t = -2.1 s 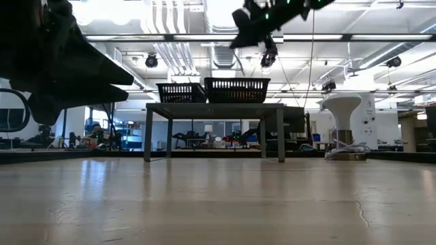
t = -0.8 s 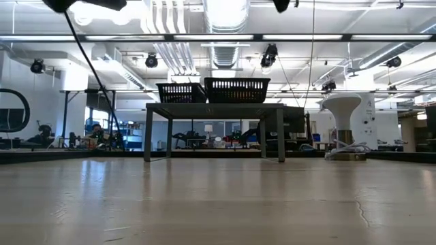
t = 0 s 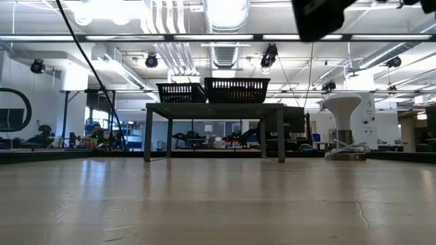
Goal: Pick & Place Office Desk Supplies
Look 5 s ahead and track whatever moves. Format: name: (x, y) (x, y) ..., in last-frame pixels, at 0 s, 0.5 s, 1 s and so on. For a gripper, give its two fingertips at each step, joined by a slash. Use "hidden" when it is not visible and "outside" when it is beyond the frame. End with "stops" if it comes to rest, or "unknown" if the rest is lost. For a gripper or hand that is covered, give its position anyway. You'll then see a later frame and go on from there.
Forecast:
yellow cable: hidden hidden hidden hidden hidden hidden (173, 88) (194, 71) (214, 54) (235, 37) hidden
robot's left gripper: outside outside outside outside outside (103, 22)/(103, 22) (179, 6)/(179, 6) outside outside outside outside
robot's right gripper: outside outside outside outside/(107, 2) outside outside (247, 46)/(243, 60) (140, 25)/(151, 45) (164, 14)/(164, 14) outside (230, 23)/(230, 23)

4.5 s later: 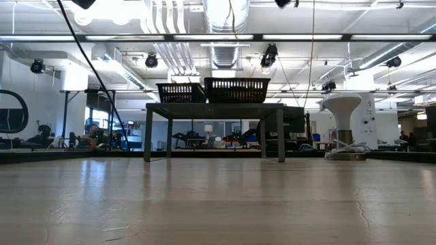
robot's left gripper: outside outside outside outside outside (139, 30)/(137, 23) (121, 51)/(119, 46) (114, 58)/(111, 54) (113, 65)/(111, 61) (110, 62)/(106, 58) (111, 66)/(107, 62)
robot's right gripper: outside (230, 23)/(230, 23) (239, 76)/(239, 76) (263, 38)/(264, 42) outside outside (377, 18)/(377, 18) (359, 34)/(359, 34) stops

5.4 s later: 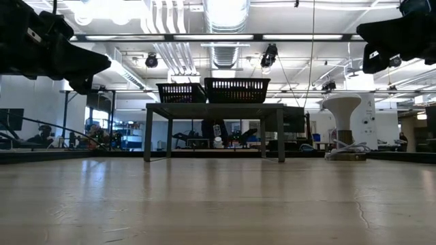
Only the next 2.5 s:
robot's right gripper: (358, 31)/(358, 31) (345, 57)/(345, 57) (350, 59)/(350, 59) stops

